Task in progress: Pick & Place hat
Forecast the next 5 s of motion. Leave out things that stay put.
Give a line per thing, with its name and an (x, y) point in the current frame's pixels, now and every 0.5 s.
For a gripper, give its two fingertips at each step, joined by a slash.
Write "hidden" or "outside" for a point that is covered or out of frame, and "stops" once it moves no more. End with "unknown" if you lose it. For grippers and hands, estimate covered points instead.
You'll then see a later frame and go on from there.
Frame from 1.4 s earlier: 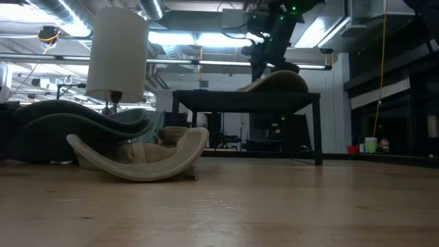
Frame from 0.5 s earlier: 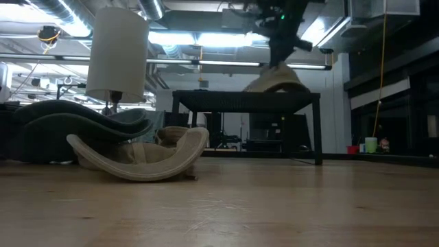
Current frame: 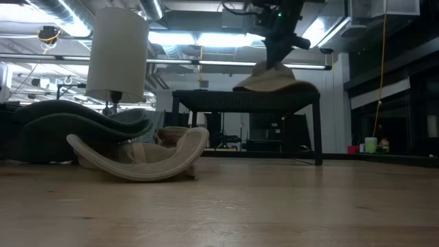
tan baseball cap: (139, 155) (139, 155) (139, 155) (139, 155) (139, 155) (139, 155) (139, 155) (139, 155) (143, 154) (139, 115) (117, 73)
dark green baseball cap: (69, 128) (69, 128) (69, 128) (69, 128) (69, 128) (69, 128) (69, 128) (69, 128) (69, 128) (55, 116) (46, 124)
dark green baseball cap: (75, 139) (75, 139) (75, 139) (75, 139) (75, 139) (75, 139) (75, 139) (75, 139) (75, 139) (60, 128) hidden
robot's left gripper: outside outside outside outside outside (162, 7)/outside (108, 66)/(81, 64) (97, 112)/(70, 126) (113, 134)/(93, 150) (105, 149)/(104, 150) outside
robot's right gripper: (270, 69)/(272, 69) (271, 70)/(275, 71) (270, 50)/(281, 54) (270, 14)/(279, 22) (310, 2)/(314, 11) outside/(285, 0) (252, 26)/(259, 74) outside/(200, 50) (163, 22)/(188, 57) (166, 30)/(190, 62) outside

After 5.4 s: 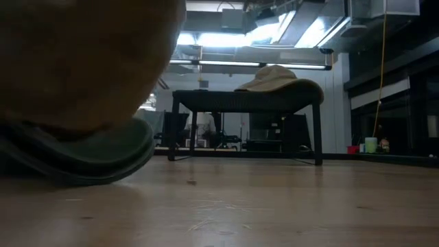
tan baseball cap: (79, 51) (126, 27) (114, 30) (70, 67) (63, 86) (79, 82) (206, 47) (204, 42) (203, 37) stops
robot's left gripper: outside outside outside outside outside outside outside outside outside outside outside/(152, 9)

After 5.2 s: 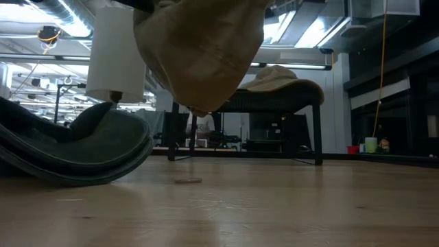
tan baseball cap: (200, 37) (189, 30) (172, 19) (168, 12) (171, 15) (169, 24) (160, 22) (129, 17) (98, 12) (115, 26) (155, 49)
robot's left gripper: outside/(153, 11) outside/(149, 7) outside outside/(151, 1) outside outside outside outside outside outside outside

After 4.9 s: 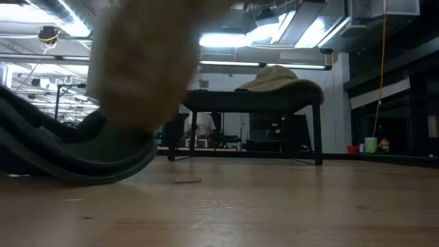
tan baseball cap: (154, 47) (158, 56) hidden hidden hidden hidden hidden hidden hidden (77, 3) (86, 9)

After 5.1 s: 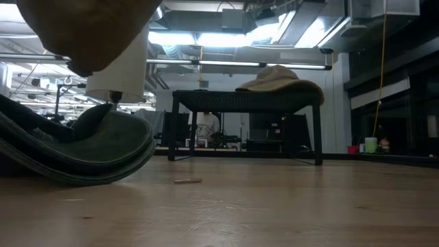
tan baseball cap: (88, 10) (88, 10) (86, 8) (81, 6) (62, 1) hidden hidden hidden hidden (59, 2) (61, 2)

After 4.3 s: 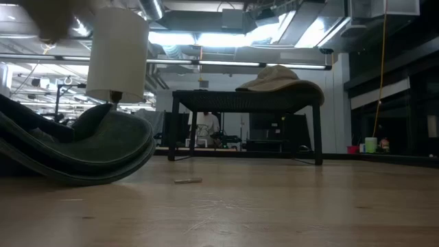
tan baseball cap: (58, 2) (60, 2) (61, 2) (63, 1) (106, 2) (115, 3) (124, 4) (135, 7) (162, 15) hidden (280, 3)

